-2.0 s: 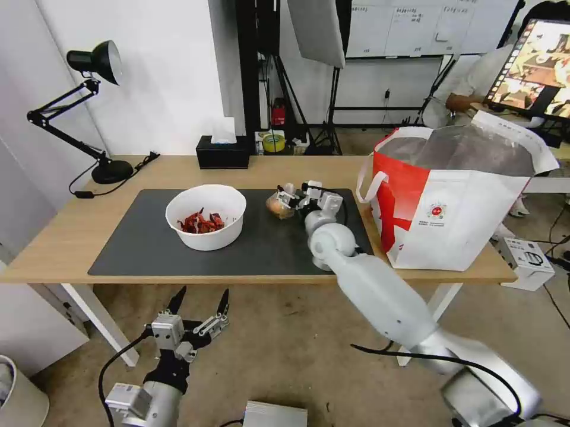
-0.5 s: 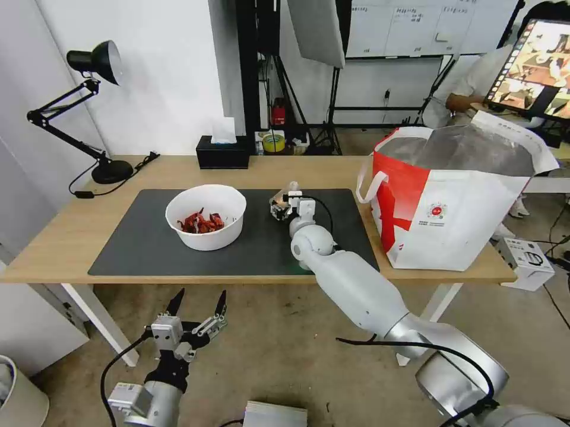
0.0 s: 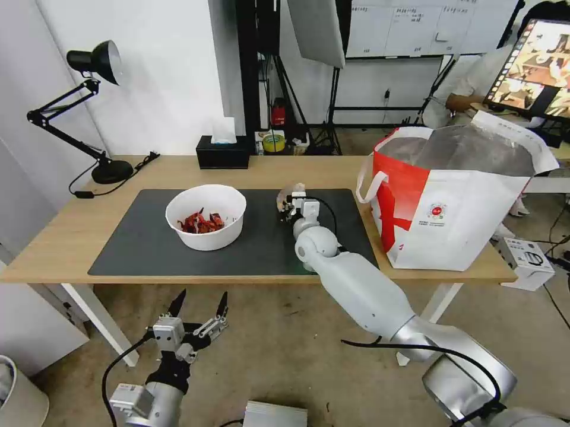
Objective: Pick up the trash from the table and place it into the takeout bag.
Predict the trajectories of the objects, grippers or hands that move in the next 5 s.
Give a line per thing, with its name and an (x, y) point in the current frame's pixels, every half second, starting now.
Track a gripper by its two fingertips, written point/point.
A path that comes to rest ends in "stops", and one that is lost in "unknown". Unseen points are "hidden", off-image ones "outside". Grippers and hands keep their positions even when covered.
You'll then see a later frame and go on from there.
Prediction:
clear plastic cup with food scraps: (289, 197) (302, 188) (331, 206) (417, 205) (481, 151) (522, 88) (510, 109) (499, 130) (468, 162) hidden hidden
robot's left gripper: (183, 293)/(226, 294) (183, 291)/(226, 293) (185, 293)/(228, 294) (191, 296)/(233, 296) (200, 299)/(242, 302) (199, 293)/(241, 295) (226, 293)/(266, 297) (238, 293)/(278, 299) (235, 292)/(275, 298) (233, 291)/(274, 297) (227, 288)/(268, 293)
robot's right gripper: (289, 202)/(284, 202) (296, 193)/(294, 193) (314, 204)/(312, 205) (381, 209)/(379, 210) (448, 176)/(445, 177) (493, 102)/(490, 102) (494, 114)/(491, 114) (487, 143)/(485, 143) (497, 149)/(470, 146) (512, 132)/(465, 127) (521, 101)/(473, 95)

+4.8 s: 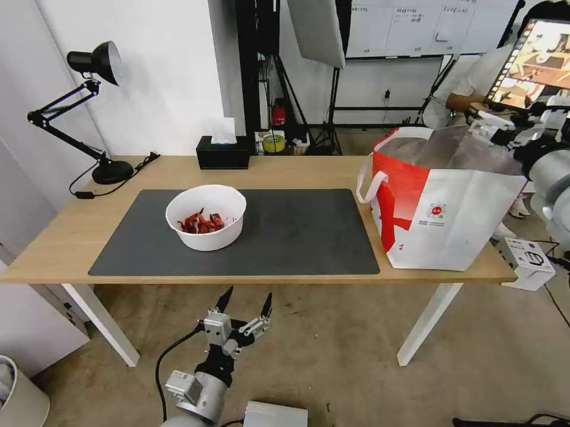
robot's left gripper: (230, 289)/(270, 295) (226, 286)/(266, 291) (215, 291)/(256, 294) (217, 296)/(257, 299) (220, 299)/(260, 303) (220, 300)/(260, 303) (218, 297)/(259, 300) (215, 297)/(255, 301) (218, 298)/(258, 301) (200, 269)/(240, 274) (167, 218)/(206, 224)
robot's right gripper: (515, 116)/(468, 110) (532, 74)/(480, 71) (494, 98)/(444, 103) (477, 173)/(429, 177) (457, 227)/(410, 229) (455, 260)/(407, 261) (452, 283)/(403, 282) (443, 292)/(394, 292) stops

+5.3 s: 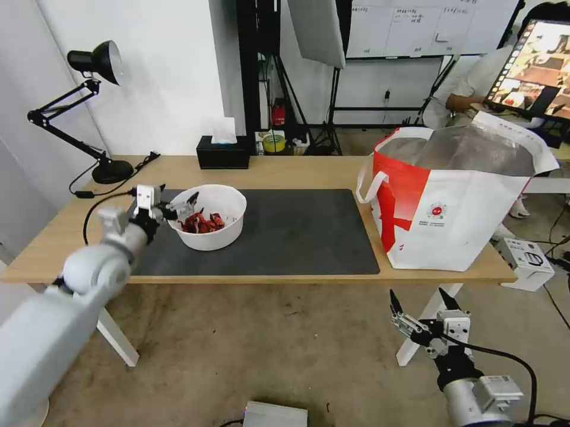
white bowl with red shells: (206, 217) (206, 217) (206, 217) (205, 217) (204, 215) (207, 219) (214, 221) (235, 220) (267, 209) (312, 173) (360, 133)
robot's left gripper: (163, 188)/(199, 195) (160, 185)/(192, 192) (170, 198)/(200, 201) (164, 205)/(194, 208) (172, 207)/(194, 209) (183, 208)/(188, 208) (188, 211)/(188, 211) (195, 205)/(196, 205) (242, 183)/(242, 183) (282, 147)/(282, 147) (330, 106)/(331, 106)

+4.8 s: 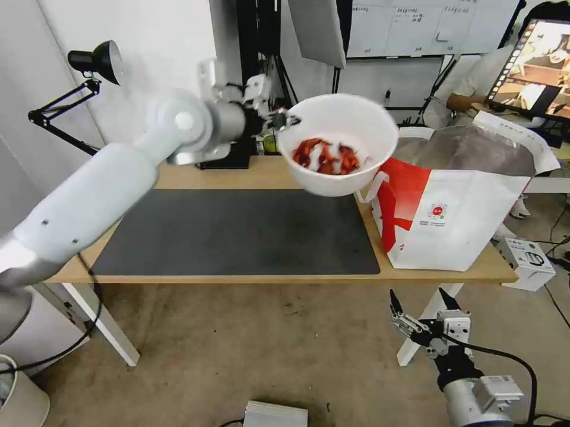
white bowl with red shells: (338, 144) (395, 117) (458, 95) (459, 105) (461, 114) (459, 125) (454, 133) hidden hidden hidden hidden
robot's left gripper: (308, 114)/(308, 114) (352, 89)/(352, 89) (407, 75)/(407, 75) (403, 77)/(404, 77) (420, 85)/(420, 85) (410, 102)/(410, 102) (403, 112)/(417, 111) (390, 119)/(430, 116) (388, 116)/(435, 112) (352, 104)/(394, 106) (294, 124)/(329, 136)

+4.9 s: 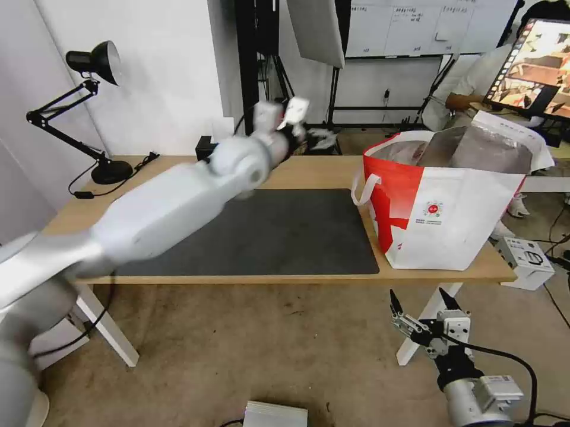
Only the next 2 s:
robot's left gripper: (309, 115)/(345, 127) (220, 165)/(253, 170) (181, 190)/(217, 193) (172, 224)/(211, 227) (158, 250)/(200, 252)

